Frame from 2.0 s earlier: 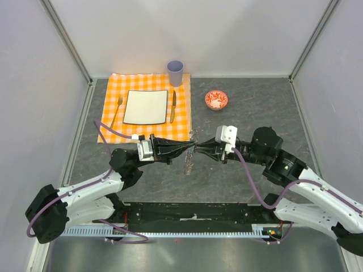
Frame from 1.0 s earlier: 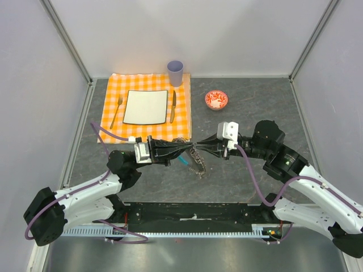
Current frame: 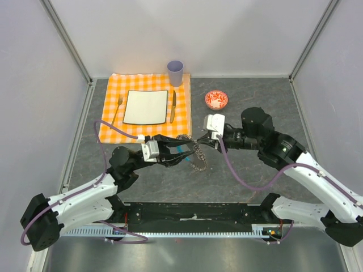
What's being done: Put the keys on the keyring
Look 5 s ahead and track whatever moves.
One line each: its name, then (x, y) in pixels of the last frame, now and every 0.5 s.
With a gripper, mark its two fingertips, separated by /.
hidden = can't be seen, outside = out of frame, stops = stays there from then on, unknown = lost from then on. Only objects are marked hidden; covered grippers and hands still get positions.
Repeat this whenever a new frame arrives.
large keyring with blue handle and many small rings: (192, 152) (196, 152) (200, 152) (197, 156) (195, 157) (203, 156) (204, 156) (199, 157) stops
small silver key: (193, 171) (196, 170) (200, 169) (192, 175) (189, 175) (207, 173) (208, 174) (199, 176) (193, 175) (197, 176) (200, 175)
robot's left gripper: (192, 141)/(194, 150) (186, 140)/(192, 153) (185, 142)/(191, 153) (193, 144)/(196, 152) (198, 146)/(199, 149) (199, 147)/(200, 149) (199, 145)/(200, 149) (196, 146)/(197, 151) (197, 145)/(198, 151) (200, 147)/(201, 149) (201, 148)/(201, 148)
robot's right gripper: (198, 140)/(198, 140) (197, 137)/(197, 137) (200, 141)/(200, 141) (201, 146)/(201, 146) stops

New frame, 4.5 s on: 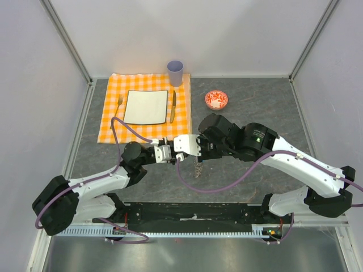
large keyring with blue handle and many small rings: (198, 158) (198, 156) (198, 155) (197, 154) (197, 153) (199, 149) (202, 143) (205, 139) (202, 141) (201, 142) (192, 154)
small silver key: (197, 176) (200, 175) (203, 174) (205, 173) (204, 171) (203, 168) (201, 163) (201, 160) (202, 163) (201, 163) (191, 176)
robot's left gripper: (200, 147)/(201, 148) (201, 148)/(201, 148) (197, 143)/(197, 143) (196, 143)/(196, 143) (197, 142)/(197, 142) (200, 137)/(200, 137) (203, 129)/(203, 129) (204, 128)/(204, 128) (205, 129)/(205, 129) (205, 130)/(205, 130) (189, 146)/(189, 146)
robot's right gripper: (202, 147)/(202, 147) (202, 147)/(202, 147) (206, 141)/(208, 136) (206, 142)/(208, 137) (202, 143)/(204, 138) (204, 144)/(206, 139) (209, 132)/(211, 127) (210, 129)/(211, 127) (206, 133)/(206, 133) (206, 137)/(208, 132) (214, 140)/(225, 123)

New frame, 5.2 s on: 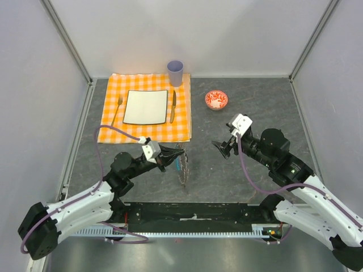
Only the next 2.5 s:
large keyring with blue handle and many small rings: (182, 164) (191, 172) (196, 169) (199, 167) stops
small silver key: (186, 189) (192, 196) (193, 194) stops
robot's left gripper: (184, 150)/(184, 150) (204, 154)/(204, 154) (208, 128)/(217, 136) (145, 120)/(157, 115) (108, 126)/(126, 122) (98, 131)/(117, 126)
robot's right gripper: (213, 141)/(226, 124) (217, 138)/(233, 124) (225, 133)/(245, 125) (232, 132)/(253, 129) (251, 129)/(274, 130) (259, 129)/(282, 131)

